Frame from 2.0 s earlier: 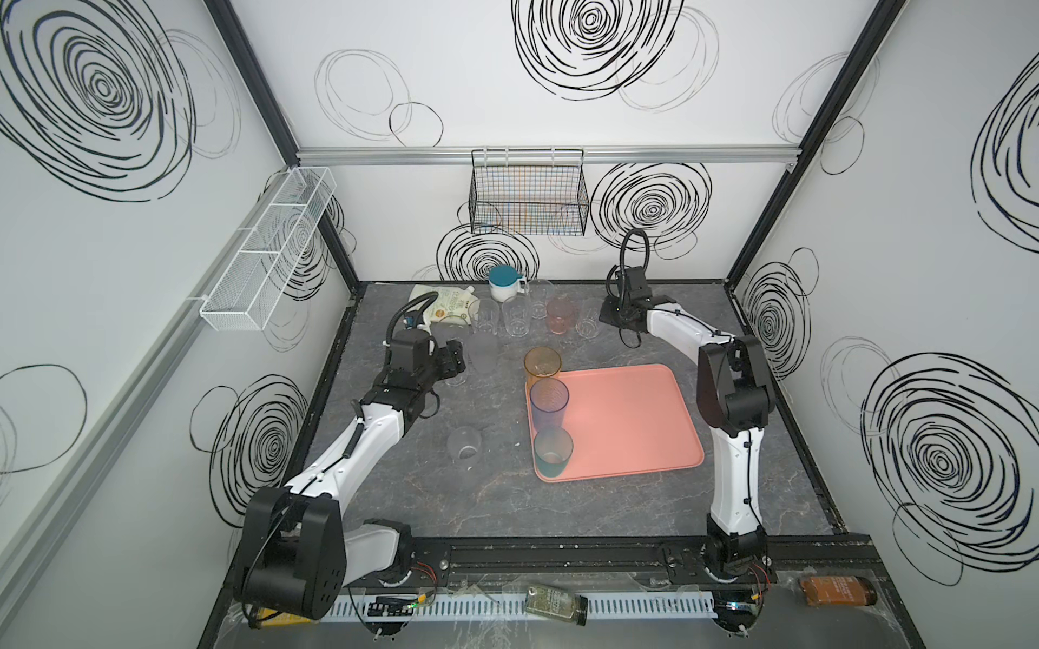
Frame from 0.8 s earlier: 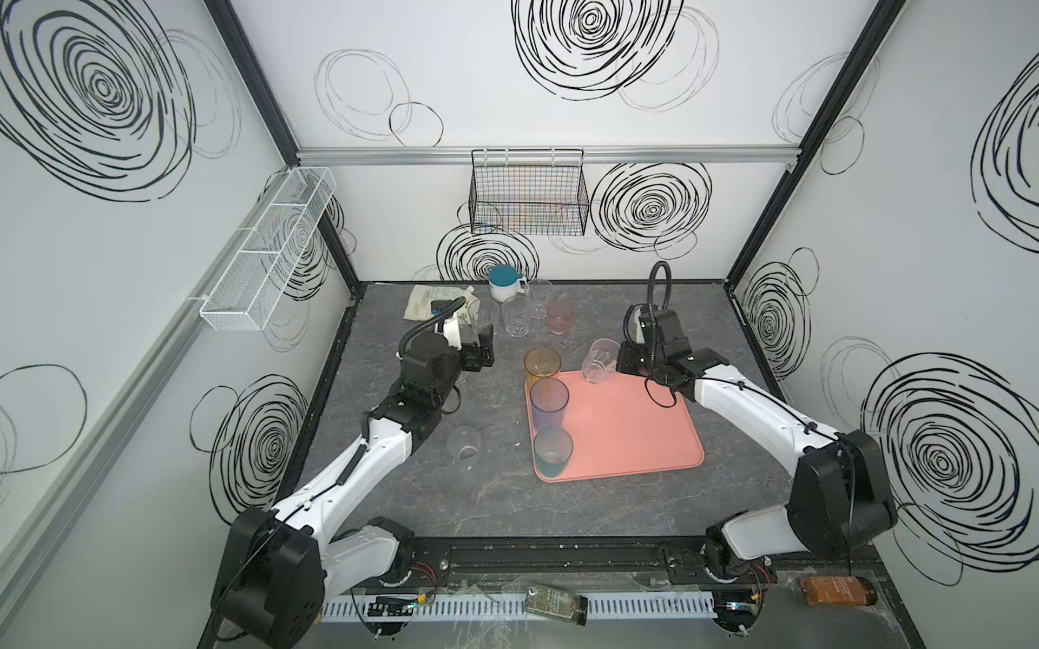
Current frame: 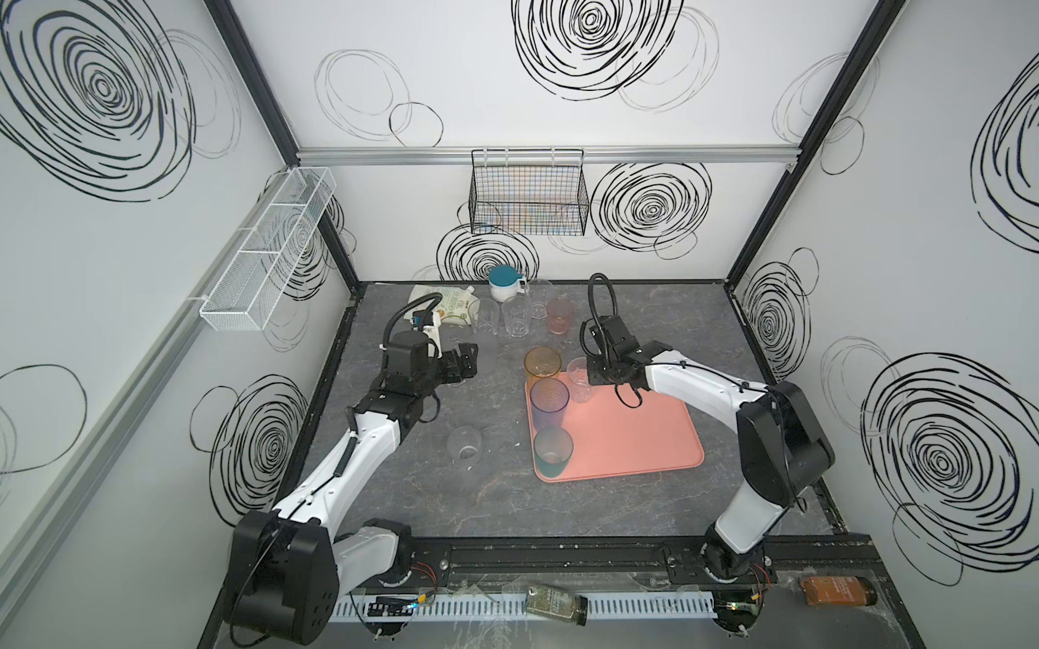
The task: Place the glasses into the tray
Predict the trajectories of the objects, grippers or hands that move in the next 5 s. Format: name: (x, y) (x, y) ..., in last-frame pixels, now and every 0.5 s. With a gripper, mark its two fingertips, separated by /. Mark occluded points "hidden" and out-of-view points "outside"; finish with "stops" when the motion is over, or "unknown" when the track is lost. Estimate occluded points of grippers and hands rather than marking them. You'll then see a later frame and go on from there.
clear glass 2: (516, 320) (516, 320) (516, 320) (516, 320) (516, 320) (516, 320) (516, 320) (514, 321) (513, 321) (527, 305) (574, 318)
left gripper: (476, 373)/(476, 346) (479, 375)/(479, 347) (487, 374)/(488, 346) (499, 373)/(500, 344) (487, 372)/(484, 344) (485, 372)/(483, 344) (484, 372)/(480, 344) (483, 371)/(478, 344) (479, 370)/(472, 344) (486, 371)/(480, 343) (519, 386)/(520, 350)
right gripper: (588, 381)/(588, 367) (582, 373)/(582, 358) (586, 359)/(588, 337) (587, 335)/(591, 313) (560, 311)/(565, 290) (543, 309)/(546, 289) (518, 317)/(521, 298) (520, 318)/(523, 302) (521, 318)/(523, 305) (541, 309)/(542, 295) (593, 328)/(595, 313)

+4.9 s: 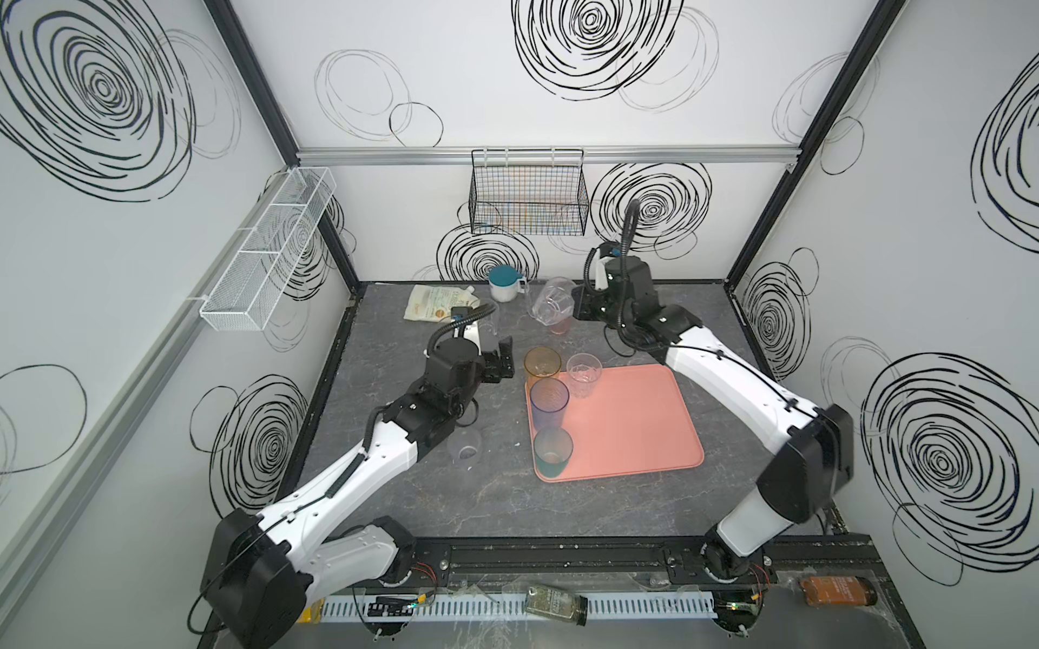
clear glass 2: (554, 302) (630, 363) (603, 404) (588, 406) stops
clear glass 3: hidden (456, 367) hidden hidden hidden (456, 367) (456, 367) (456, 367) (456, 365) (465, 356) (521, 353)
left gripper: (511, 375)/(511, 339) (539, 417)/(545, 380) (513, 403)/(515, 365) (507, 408)/(509, 372) (502, 407)/(503, 372) (485, 364)/(482, 334) (462, 349)/(456, 323) (453, 362)/(447, 339) (453, 365)/(449, 348) (456, 366)/(453, 352) (507, 366)/(508, 352)
right gripper: (573, 310)/(575, 295) (646, 376)/(649, 362) (615, 415)/(616, 401) (596, 416)/(598, 401) (590, 410)/(590, 392) (591, 399)/(591, 374) (594, 391)/(594, 363) (596, 391)/(595, 365) (597, 392)/(595, 366) (606, 386)/(604, 359) (624, 375)/(625, 348)

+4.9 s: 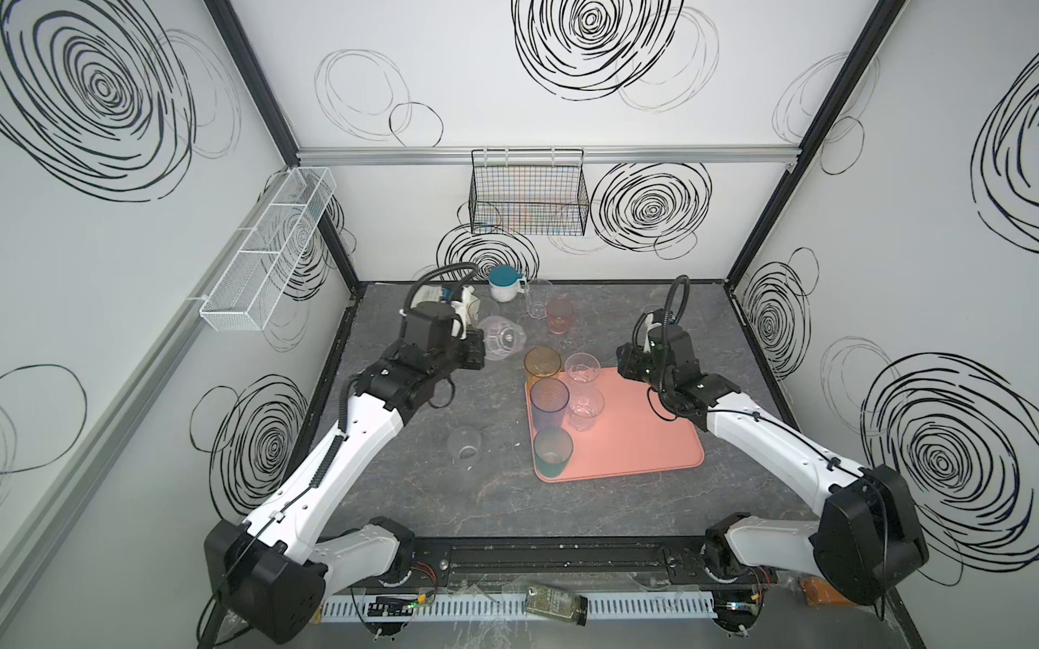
clear glass 3: (500, 337) (607, 417) (602, 439) stops
clear glass 4: hidden (455, 341) (455, 341) (455, 341) (455, 341) (455, 341) (454, 340) (452, 337) (449, 334) (493, 317) (587, 336)
left gripper: (485, 352)/(485, 337) (593, 423)/(599, 409) (595, 441)/(603, 430) (598, 446)/(607, 435) (593, 438)/(608, 419) (522, 378)/(531, 351) (449, 337)/(443, 315) (452, 335)/(448, 317) (451, 334)/(448, 319) (488, 324)/(488, 310) (580, 345)/(585, 332)
right gripper: (619, 375)/(619, 347) (648, 376)/(651, 352) (647, 384)/(651, 359) (645, 386)/(650, 362) (643, 387)/(647, 364) (624, 385)/(625, 360) (602, 381)/(602, 355) (606, 385)/(606, 359) (608, 386)/(608, 360) (621, 376)/(622, 351) (648, 370)/(651, 346)

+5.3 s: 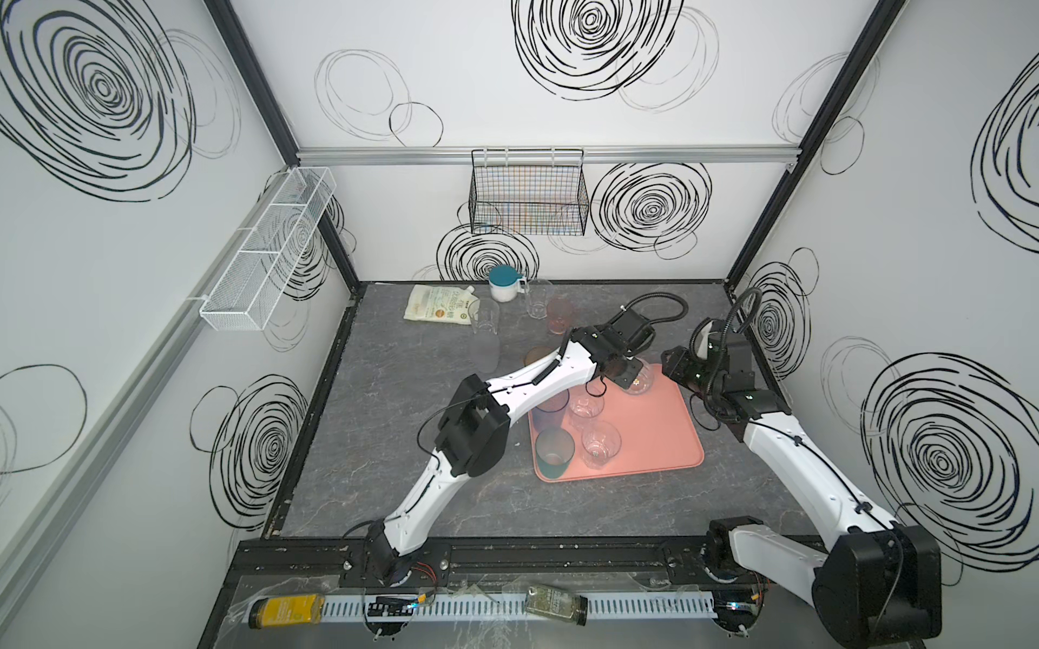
left gripper: (630, 383)/(638, 372) (626, 391)/(637, 376) (607, 385)/(620, 362) (553, 372)/(562, 342) (510, 378)/(514, 344) (497, 381)/(498, 347) (488, 365)/(488, 334) (476, 334)/(470, 308) (476, 324)/(471, 302) (481, 321)/(477, 302) (485, 318)/(484, 302)
right gripper: (661, 373)/(666, 350) (656, 390)/(660, 369) (642, 419)/(643, 398) (620, 436)/(622, 412) (633, 411)/(636, 389) (633, 398)/(639, 376) (629, 391)/(634, 369) (630, 385)/(633, 362) (628, 385)/(630, 361) (625, 387)/(626, 363) (622, 389)/(622, 365)

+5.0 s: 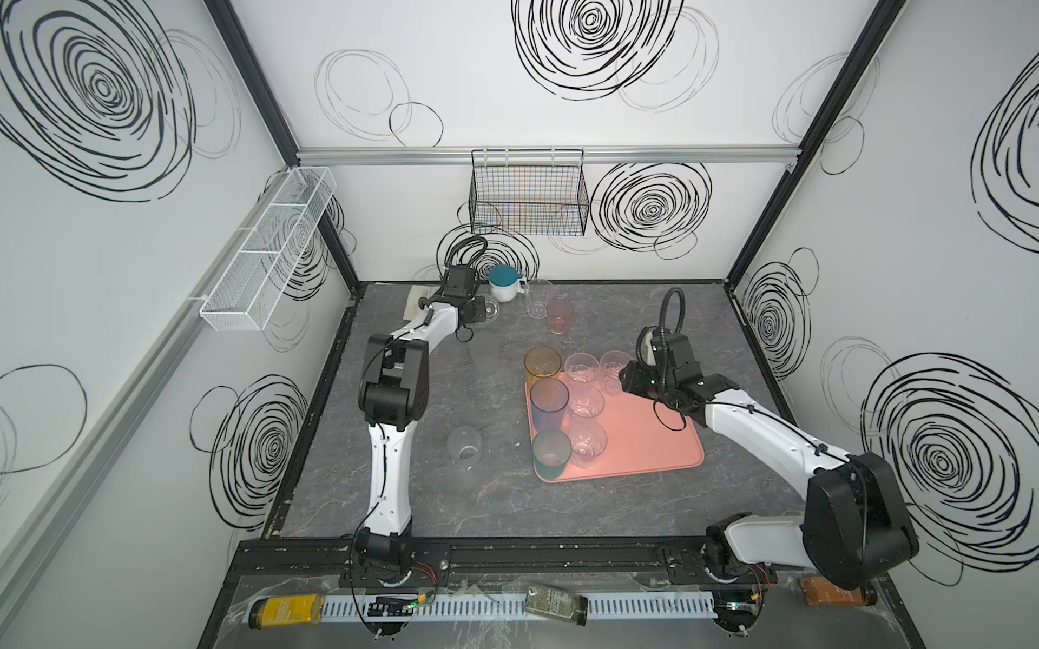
clear glass 5: (487, 313) (507, 303) (582, 340) (633, 413) (627, 420) (623, 423) (623, 420) (621, 411) (620, 404) stops
left gripper: (485, 318)/(484, 302) (503, 313)/(502, 299) (571, 352)/(575, 336) (625, 415)/(635, 401) (623, 415)/(635, 401) (600, 400)/(614, 374) (505, 370)/(510, 336) (495, 367)/(496, 334) (497, 370)/(498, 337) (474, 378)/(469, 350) (465, 381)/(458, 356)
right gripper: (622, 389)/(622, 365) (628, 387)/(629, 362) (647, 385)/(650, 360) (658, 399)/(660, 375) (650, 422)/(647, 399) (645, 428)/(642, 405) (633, 420)/(635, 394) (630, 408)/(632, 381) (628, 394)/(630, 367) (598, 350)/(602, 326) (574, 323)/(577, 302)

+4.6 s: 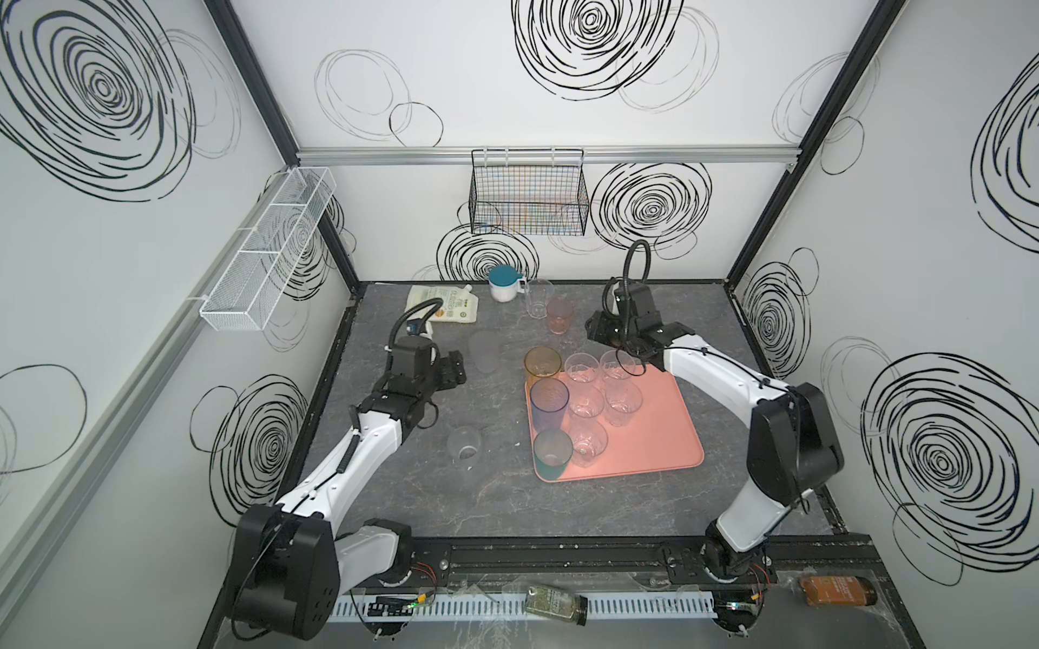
right gripper: (588, 337)/(591, 315) (569, 318)/(572, 297) (551, 299)/(554, 279) (555, 297)/(559, 281) (563, 299)/(569, 286) (576, 293)/(582, 277) (579, 282)/(586, 265) (549, 286)/(555, 270) (553, 288)/(558, 272) (562, 290)/(567, 279) (562, 295)/(567, 282)

